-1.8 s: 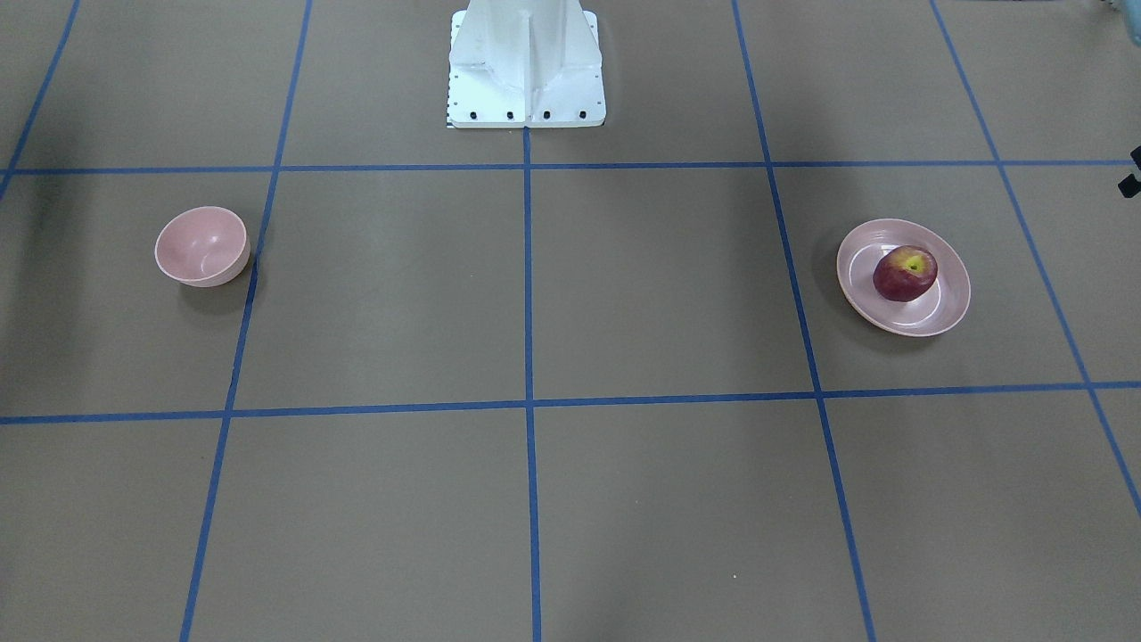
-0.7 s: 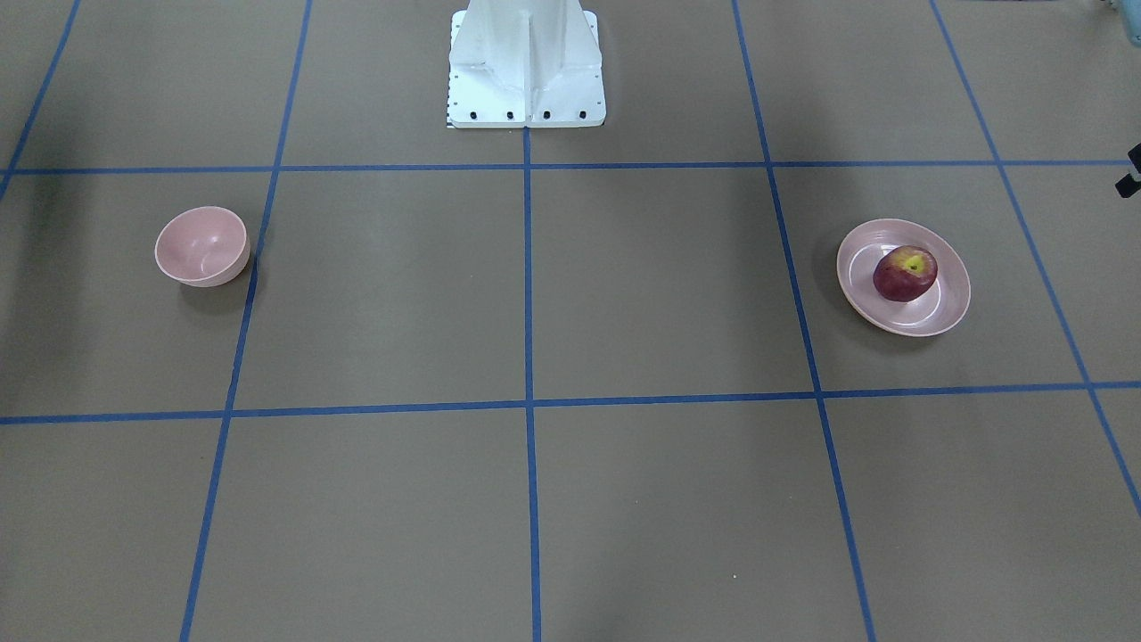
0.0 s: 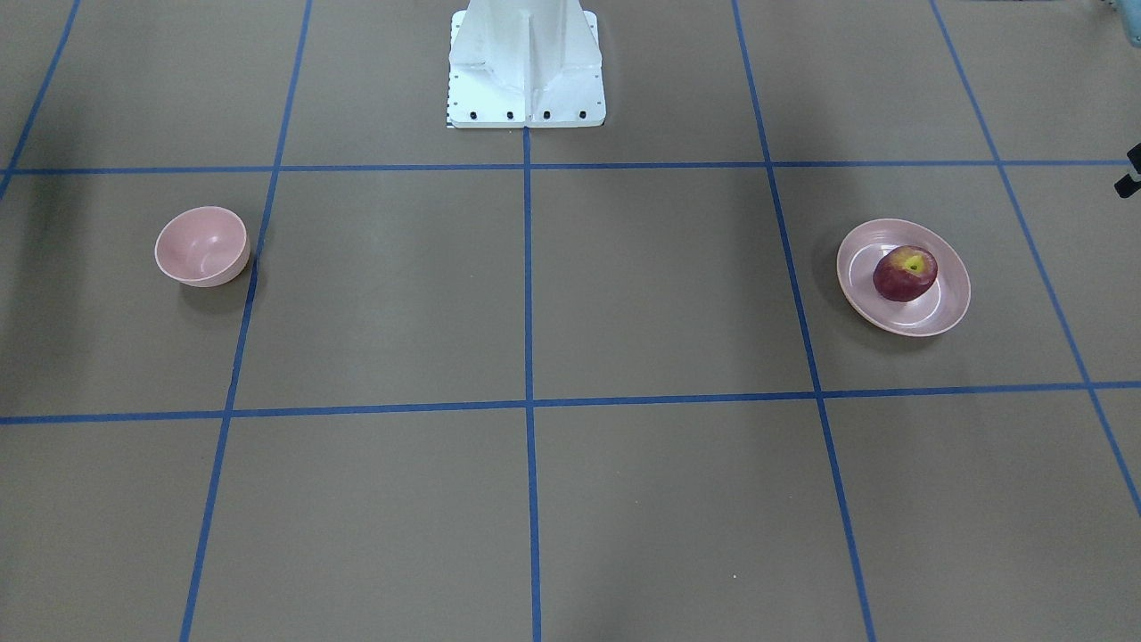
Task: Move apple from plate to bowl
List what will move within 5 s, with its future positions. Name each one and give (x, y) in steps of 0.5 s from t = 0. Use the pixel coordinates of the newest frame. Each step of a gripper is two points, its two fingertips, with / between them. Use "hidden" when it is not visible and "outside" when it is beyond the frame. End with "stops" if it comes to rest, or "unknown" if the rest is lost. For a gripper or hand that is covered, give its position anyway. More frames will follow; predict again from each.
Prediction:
small pink bowl: (202, 246) (202, 246) (202, 246) (202, 246) (202, 246) (208, 245) (249, 247) (416, 319) (459, 344) (495, 365) (531, 387)
robot's left gripper: outside/(1123, 193) outside/(1123, 194) outside/(1123, 195) outside/(1117, 199) outside/(1111, 201) outside/(1111, 203) outside/(1109, 203) outside/(1099, 205) (1127, 221)/(1064, 212) (1076, 227)/(1018, 219) (1005, 244)/(947, 238)
robot's right gripper: outside outside (12, 258)/outside (151, 249)/(93, 266) (210, 242)/(153, 258) (193, 250)/(180, 254) (220, 260)/(218, 261) (378, 325)/(375, 325) (478, 378)/(475, 378) (505, 383)/(502, 383) (512, 384)/(489, 379)

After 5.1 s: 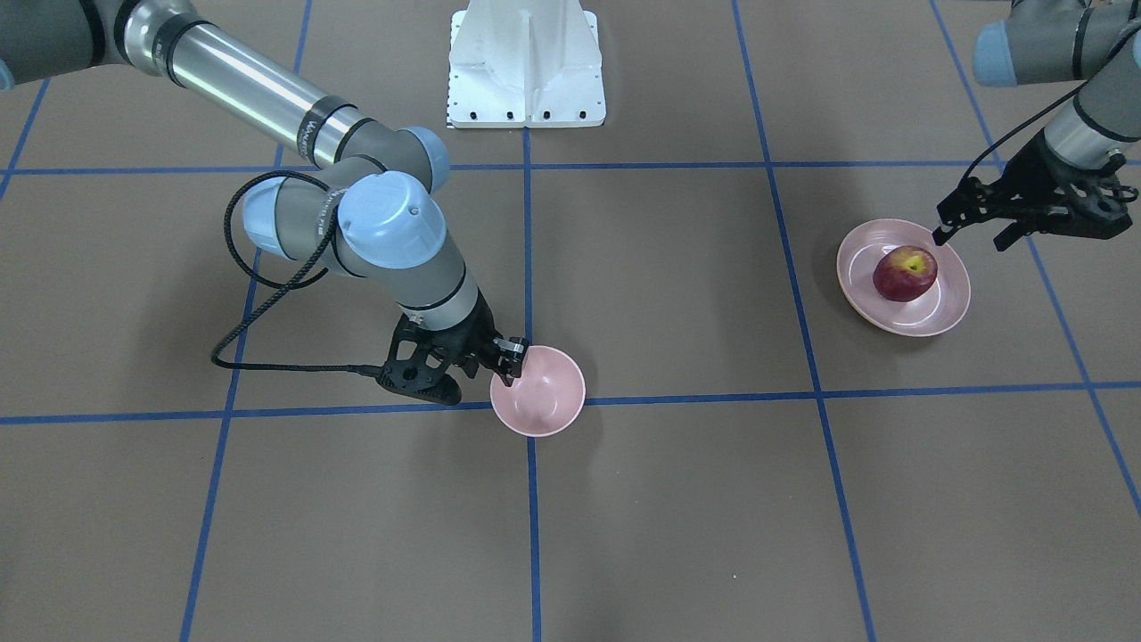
red apple: (906, 273) (906, 273) (897, 264) (887, 255) (878, 245) (746, 224) (603, 265) (505, 328) (517, 352) (528, 376) (533, 388)
robot's left gripper: (996, 247)/(938, 241) (954, 265)/(896, 260) (940, 278)/(882, 273) (928, 280)/(873, 275) (908, 262)/(859, 256) (789, 217)/(739, 211) (596, 252)/(540, 254) (532, 327)/(475, 337) (552, 360)/(495, 370) (558, 376)/(502, 386) (561, 378)/(506, 387)
robot's right gripper: (509, 382)/(480, 375) (414, 351)/(355, 342) (357, 343)/(298, 336) (341, 339)/(282, 333) (334, 327)/(275, 322) (259, 294)/(198, 291) (82, 290)/(13, 297) (16, 289)/outside (13, 283)/outside stops

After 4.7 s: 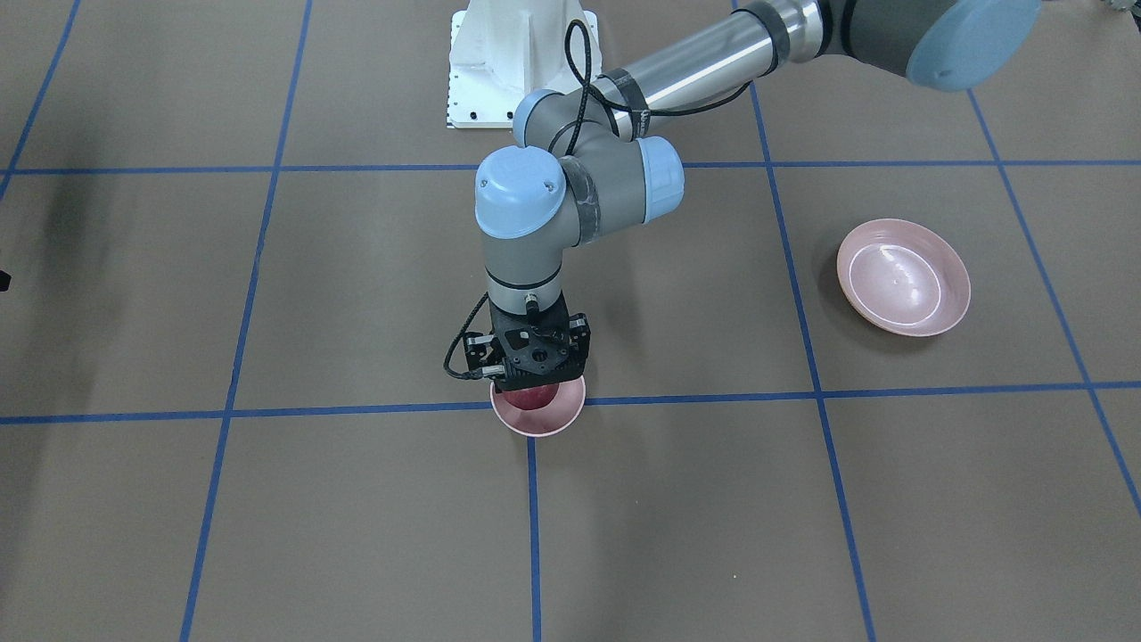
robot's left gripper: (559, 377)/(503, 386) (563, 378)/(507, 388) (567, 375)/(502, 387) (589, 346)/(523, 355) (794, 241)/(728, 236) (1030, 261)/(960, 244) (1098, 269)/(1036, 252) (1098, 267)/(1039, 255) (1127, 277)/(1060, 261) outside/(1102, 269) outside/(1100, 234)
robot's right gripper: (11, 281)/outside (11, 281)/outside (12, 281)/outside (12, 281)/outside (1, 280)/outside outside outside outside outside outside outside

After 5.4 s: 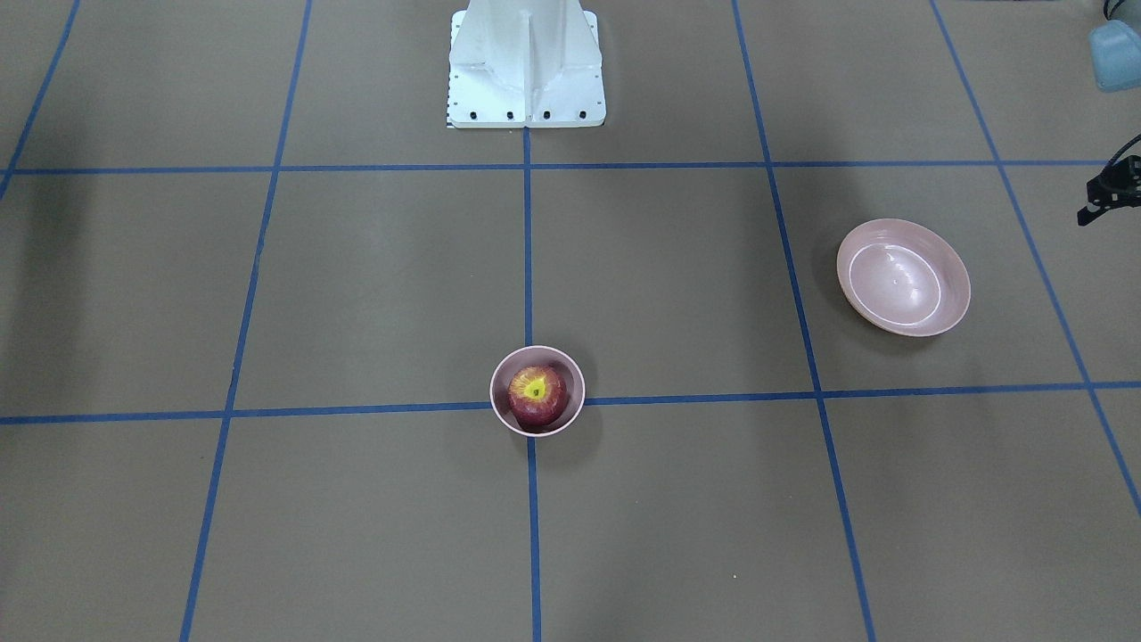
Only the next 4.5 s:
robot's left gripper: outside/(1083, 220) outside/(1085, 211) outside/(1100, 208) outside/(1116, 215) stops

